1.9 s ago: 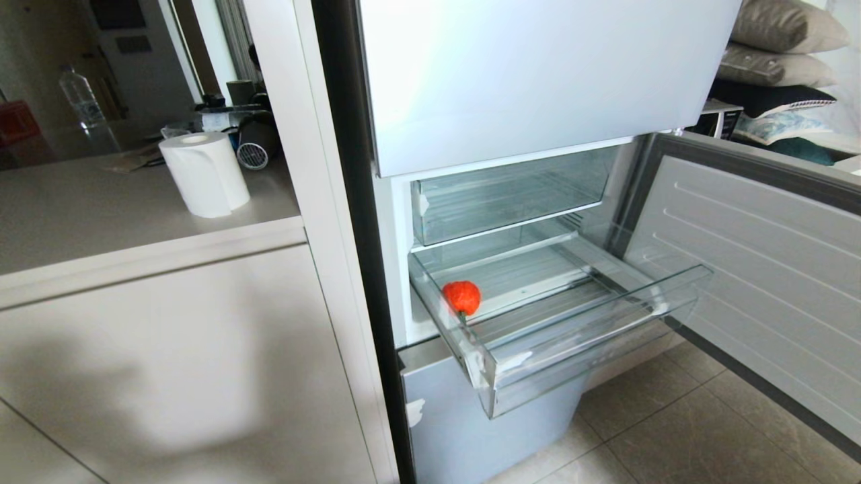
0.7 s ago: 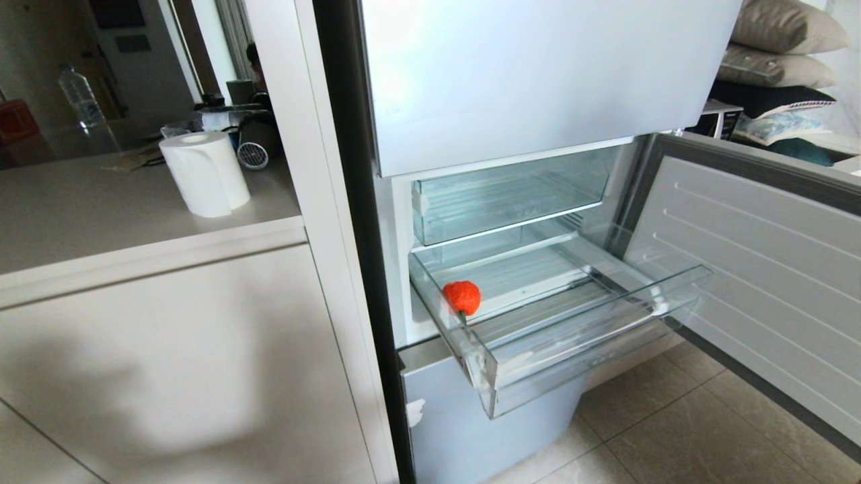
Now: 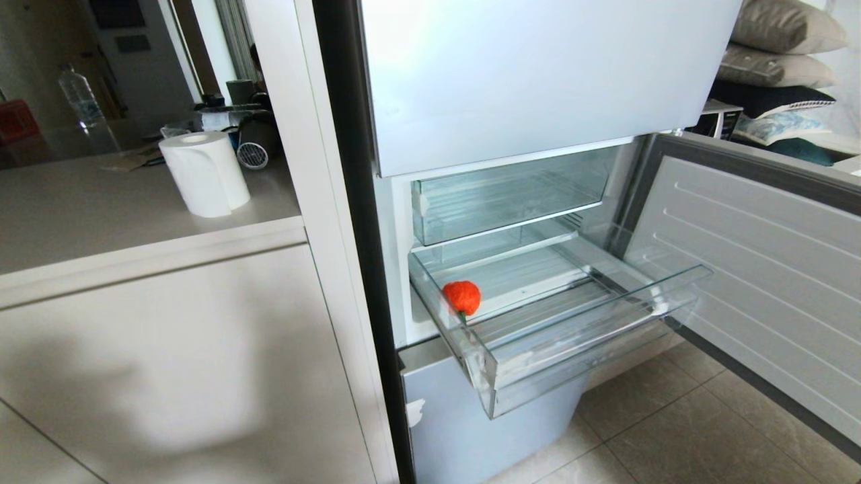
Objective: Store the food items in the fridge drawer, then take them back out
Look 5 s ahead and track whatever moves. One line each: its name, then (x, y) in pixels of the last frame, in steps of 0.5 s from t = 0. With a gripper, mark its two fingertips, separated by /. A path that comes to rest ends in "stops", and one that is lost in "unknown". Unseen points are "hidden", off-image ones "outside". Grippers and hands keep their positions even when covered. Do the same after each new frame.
orange plush pepper: (461, 298) (480, 299) (500, 300) (574, 316) (685, 343) (692, 346) stops
clear plastic fridge drawer: (546, 309) (571, 313) (596, 317) (673, 346) (787, 391) (794, 395) stops
silver fridge door: (761, 272) (773, 273) (784, 275) hidden hidden hidden hidden hidden hidden hidden hidden
robot's right gripper: outside outside outside outside (833, 332)/(835, 333) (807, 307)/(809, 308) (740, 313)/(770, 321) (690, 329)/(740, 343) (673, 331)/(729, 347) (663, 330)/(720, 347) (658, 330)/(714, 348)

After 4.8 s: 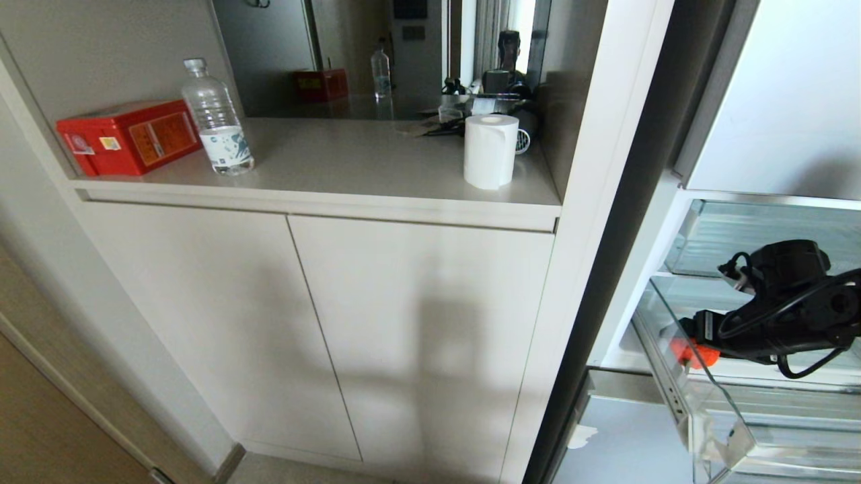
orange plush pepper: (693, 346) (693, 345) (703, 347) (750, 339) (821, 334) hidden hidden hidden hidden hidden hidden
clear plastic fridge drawer: (795, 395) (795, 395) (795, 395) (795, 395) (795, 395) (795, 395) (788, 392) (724, 355) (599, 319) (556, 311) (553, 311)
silver fridge door: hidden hidden hidden hidden hidden hidden hidden (827, 285) (786, 277) (766, 273) (764, 273)
robot's right gripper: (660, 332)/(716, 350) (666, 334)/(709, 347) (681, 331)/(721, 346) (706, 331)/(749, 347) (780, 318)/(832, 339) outside outside outside stops

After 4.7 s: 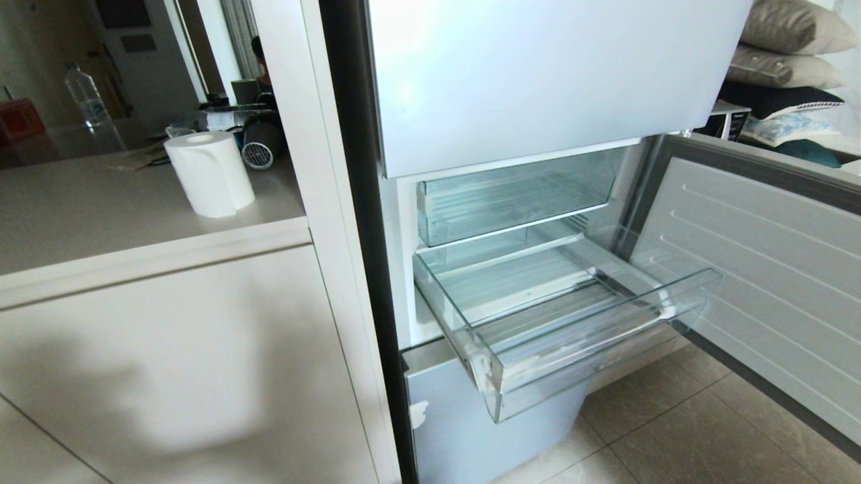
clear plastic fridge drawer: (553, 311) (553, 311) (553, 311) (553, 311) (553, 311) (553, 311) (553, 311) (553, 311) (553, 311) (541, 298) (527, 283)
robot's right gripper: outside outside outside outside outside outside outside (815, 227)/(817, 227) (693, 363)/(695, 364) (626, 368)/(627, 368) (567, 331)/(568, 331)

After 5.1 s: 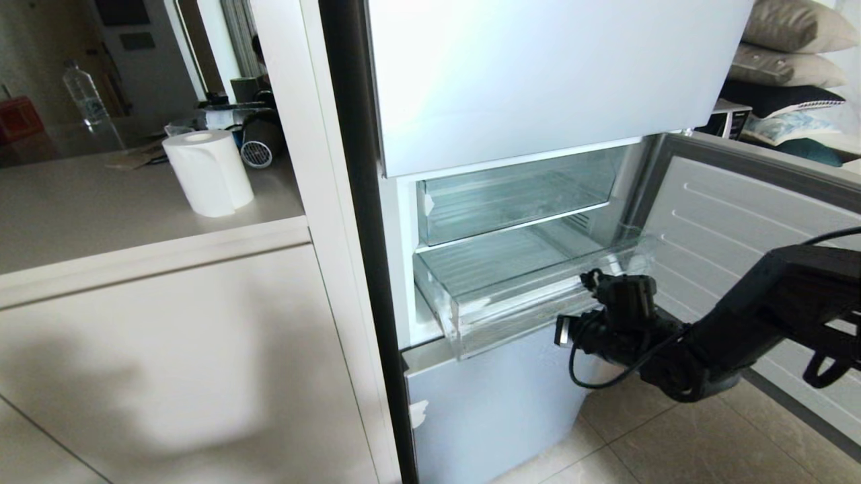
clear plastic fridge drawer: (522, 278) (515, 270) (509, 262) stops
robot's right gripper: (556, 319)/(557, 319) (530, 294)/(531, 295) (539, 289)/(540, 290) (601, 302)/(602, 302) (755, 340)/(757, 340) outside outside stops

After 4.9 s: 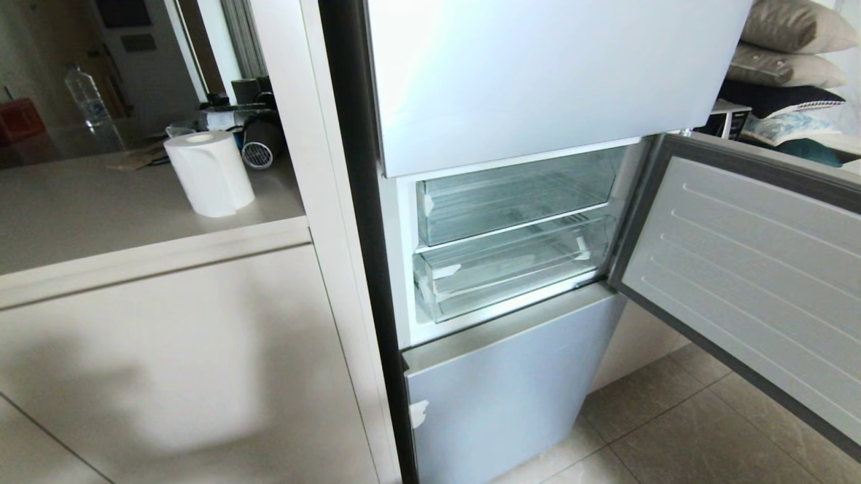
silver fridge door: (764, 273) (764, 281) (763, 289) (762, 298) (761, 310) (760, 322) (715, 330) (655, 325) (554, 269) (541, 255) (530, 242)
robot's right gripper: outside outside outside outside outside outside outside (732, 281)/(733, 282) (584, 241)/(585, 242) (539, 242)/(540, 242) (687, 264)/(688, 265)

